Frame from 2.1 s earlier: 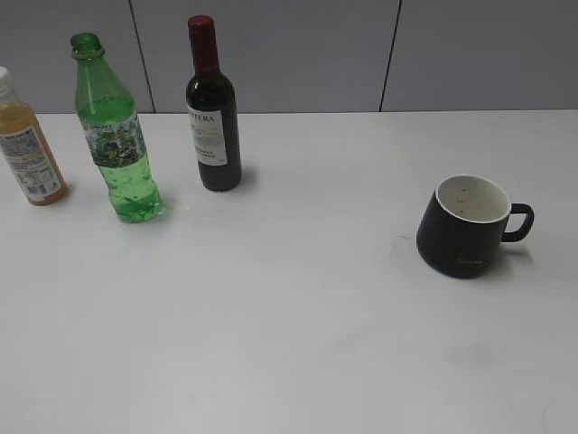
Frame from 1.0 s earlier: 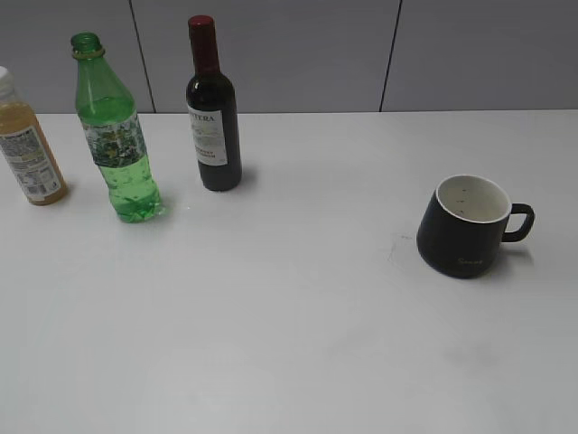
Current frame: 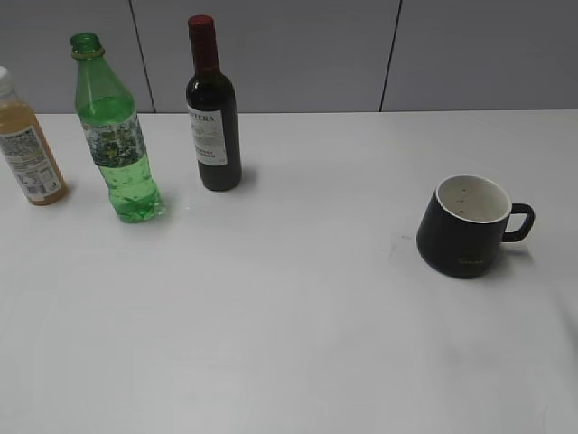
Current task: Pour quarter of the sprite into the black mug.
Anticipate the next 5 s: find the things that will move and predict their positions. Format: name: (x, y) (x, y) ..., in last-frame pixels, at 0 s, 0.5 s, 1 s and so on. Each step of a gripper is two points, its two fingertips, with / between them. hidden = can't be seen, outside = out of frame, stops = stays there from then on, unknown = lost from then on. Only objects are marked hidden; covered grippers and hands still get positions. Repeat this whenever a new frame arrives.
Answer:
robot's right gripper: outside (560, 248)/outside (545, 234)/outside (536, 233)/outside (527, 229)/outside (525, 223)/outside (519, 224)/(571, 224) (527, 221)/outside (510, 217)/(559, 215) (509, 214)/(553, 212) (517, 214)/(541, 212)

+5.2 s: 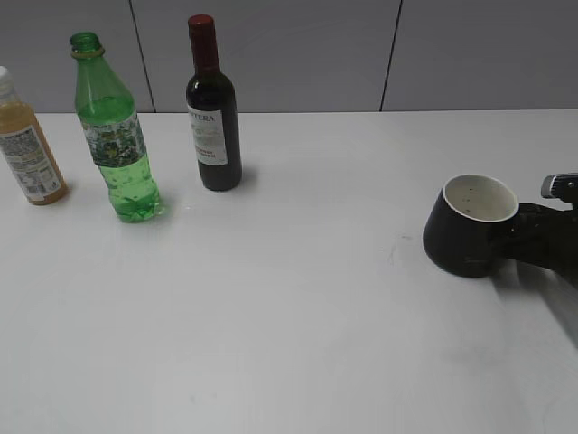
black mug: (471, 225) (469, 220) (441, 214) (378, 205) (312, 203) (253, 226) (236, 245) (234, 255) (232, 260) (226, 258) (220, 257)
robot's right gripper: (520, 213)/(537, 212) (524, 211)/(528, 211) (497, 180)/(501, 179) (406, 160)/(408, 158) (306, 155)/(307, 152) (235, 183)/(236, 181) (223, 210)/(224, 208) (225, 217)/(225, 215) (225, 216)/(228, 204) (259, 208)/(262, 196) (296, 164)/(300, 154)

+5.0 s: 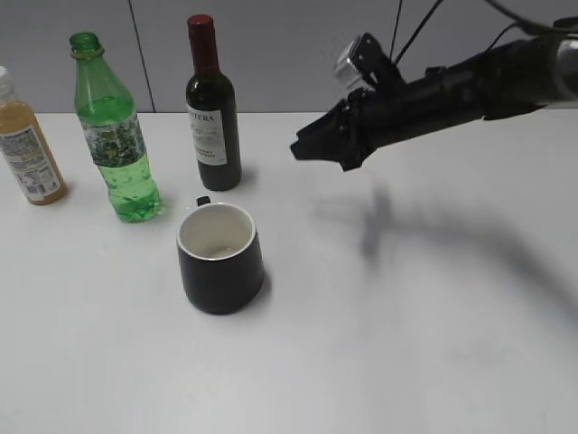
robot's right gripper: (300, 154)/(306, 144) (378, 35)/(392, 27) (497, 11)/(517, 3) (508, 53)/(558, 42) (566, 48)/outside outside outside outside stops

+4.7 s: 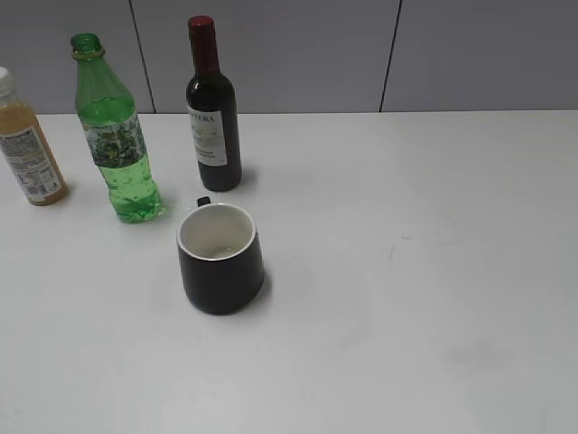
robot's left gripper: outside outside outside outside outside outside outside outside outside outside outside/(41, 129)

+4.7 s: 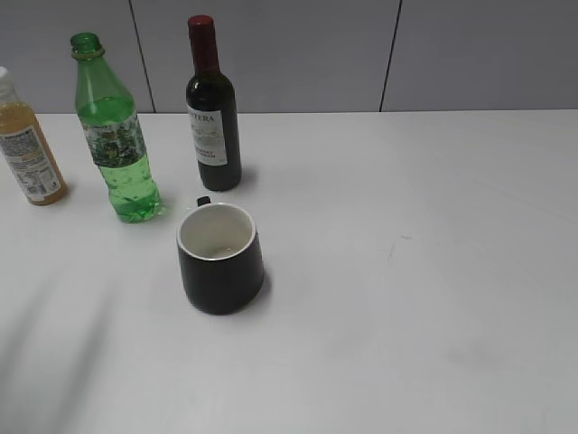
green sprite bottle: (115, 134) (115, 134) (115, 134) (115, 134) (115, 134) (115, 134) (115, 134) (116, 134) (119, 133) (104, 137) (85, 141)
robot's left gripper: outside (8, 127)/(63, 137) (37, 142)/(94, 151) (50, 178)/(104, 184) (66, 141)/(118, 149) (85, 135)/(135, 143) (101, 132)/(148, 139) (106, 130)/(151, 137) (121, 131)/(153, 137) (118, 129)/(153, 138) (70, 126)/(113, 141)

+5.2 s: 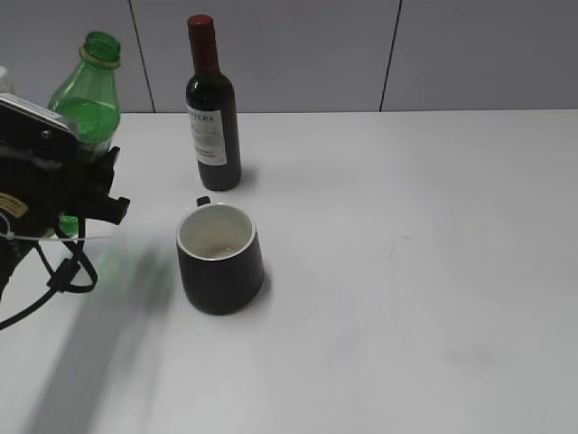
green sprite bottle: (78, 143) (78, 168) (79, 178) (79, 182) (80, 183) (80, 185) (78, 187) (78, 187) (78, 186) (78, 182) (77, 156)
robot's left gripper: (61, 133)/(106, 152) (59, 146)/(98, 176) (53, 157)/(87, 191) (46, 149)/(75, 186) (47, 147)/(71, 186) (48, 147)/(68, 187) (43, 148)/(60, 188) (43, 147)/(58, 187) (43, 148)/(60, 188) (41, 149)/(69, 186) (61, 151)/(106, 170)

